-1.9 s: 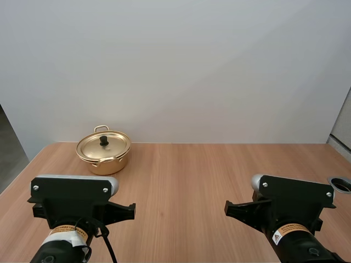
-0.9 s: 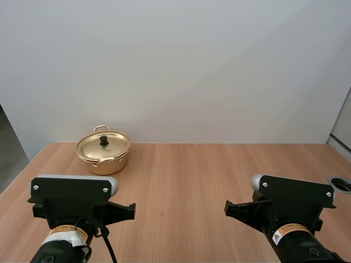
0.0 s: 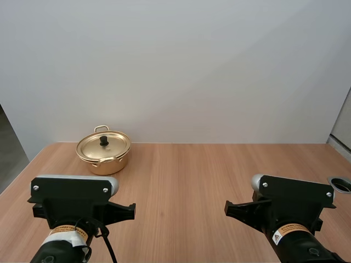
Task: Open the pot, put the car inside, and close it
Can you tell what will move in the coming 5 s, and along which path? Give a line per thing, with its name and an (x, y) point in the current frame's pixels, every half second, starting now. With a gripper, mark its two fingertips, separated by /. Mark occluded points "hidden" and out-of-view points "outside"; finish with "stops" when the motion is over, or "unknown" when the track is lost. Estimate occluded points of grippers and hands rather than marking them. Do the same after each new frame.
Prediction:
gold pot lid with black knob: (104, 145) (104, 145) (104, 145) (104, 145) (104, 145) (104, 145) (104, 145) (104, 145) (103, 146) (101, 134) (94, 106)
robot's left gripper: (101, 186)/(101, 186) (101, 180)/(101, 180) (101, 155)/(101, 155) (77, 106)/(77, 106) (82, 93)/(82, 93) (74, 103)/(104, 113) (96, 128)/(121, 134) (100, 129)/(122, 136) (94, 137)/(116, 142) (104, 139)/(113, 141) (94, 98)/(104, 99)
robot's right gripper: (259, 196)/(259, 196) (261, 195)/(261, 195) (266, 173)/(266, 173) (260, 109)/(260, 109) (266, 105)/(266, 105) (270, 176)/(298, 166) (282, 179)/(312, 166) (288, 185)/(319, 172) (288, 185)/(319, 172) (288, 185)/(319, 172) (273, 190)/(306, 188)

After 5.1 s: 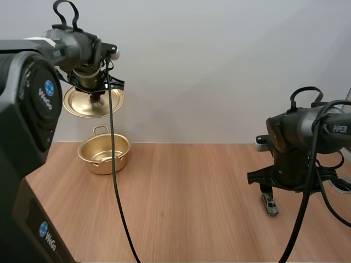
gold pot lid with black knob: (93, 100) (91, 99) (88, 99) (60, 66) (30, 38) (4, 33) (0, 29) (0, 29) (0, 29) (0, 28) (2, 35)
small gray toy car: (269, 204) (269, 204) (269, 204) (251, 167) (223, 131) (163, 119) (124, 132) (110, 139) (108, 146) (105, 152) (104, 159)
robot's left gripper: (93, 90)/(103, 91) (89, 85)/(100, 87) (88, 87)/(99, 90) (72, 62)/(85, 65) (25, 19)/(46, 24) outside outside outside outside outside outside
robot's right gripper: (273, 195)/(307, 195) (257, 211)/(287, 211) (258, 217)/(282, 214) (261, 199)/(274, 197) (231, 138)/(242, 135) (151, 117)/(160, 112) (113, 133)/(122, 127) (105, 140)/(113, 134) (102, 147)/(110, 142) (99, 149)/(115, 137) (120, 126)/(123, 122)

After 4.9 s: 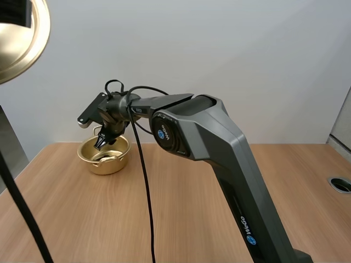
gold pot lid with black knob: (0, 29) (8, 58) (71, 117) (97, 122) (100, 133) (101, 135) (103, 143) (104, 145) stops
robot's left gripper: outside outside (70, 104)/(83, 108) (97, 114)/(107, 117) (100, 126)/(109, 128) (101, 126)/(110, 128) (104, 139)/(113, 140) (104, 139)/(113, 140) (99, 134)/(120, 141) (98, 102)/(104, 104) (71, 37)/(72, 37)
robot's right gripper: (111, 139)/(122, 127) (150, 79)/(150, 79) (234, 28)/(234, 28) outside outside outside outside outside outside outside outside

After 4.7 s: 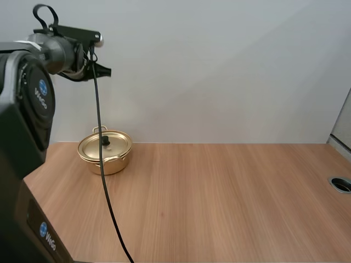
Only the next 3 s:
robot's left gripper: (88, 76)/(88, 76) (65, 22)/(65, 22) (87, 52)/(87, 52) (85, 103)/(85, 103) (99, 185)/(99, 185) stops
robot's right gripper: outside (299, 24)/(299, 24) (255, 77)/(255, 77) (247, 113)/(247, 113) (251, 150)/(251, 150) (264, 184)/(264, 184) (269, 196)/(269, 196)

